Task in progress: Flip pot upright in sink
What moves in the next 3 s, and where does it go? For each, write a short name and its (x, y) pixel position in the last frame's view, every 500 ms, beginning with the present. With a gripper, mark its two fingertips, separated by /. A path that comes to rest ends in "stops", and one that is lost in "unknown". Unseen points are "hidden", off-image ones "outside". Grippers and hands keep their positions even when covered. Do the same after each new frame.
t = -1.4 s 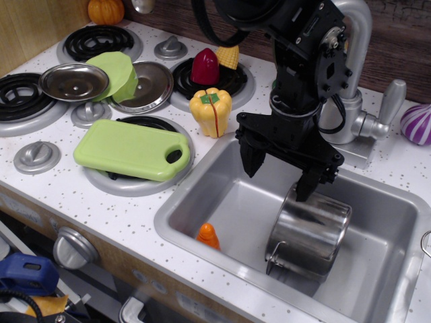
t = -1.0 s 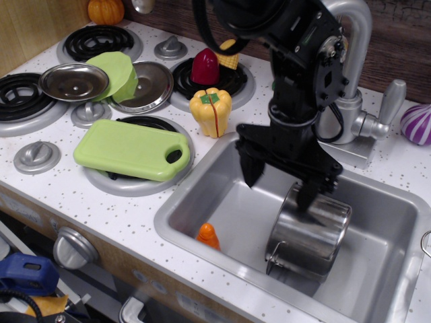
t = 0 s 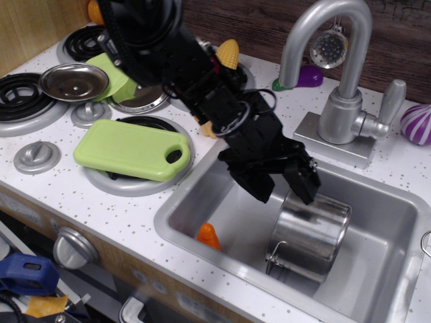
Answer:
steel pot: (309, 233) (312, 236) (320, 236) (328, 235) (306, 232) (282, 226) (289, 229)
black robot gripper: (265, 202)/(309, 204) (284, 218)/(331, 214) (302, 228)/(348, 219) (324, 229)/(348, 226) (323, 229)/(342, 228) (310, 231)/(326, 233) (310, 229)/(331, 233)

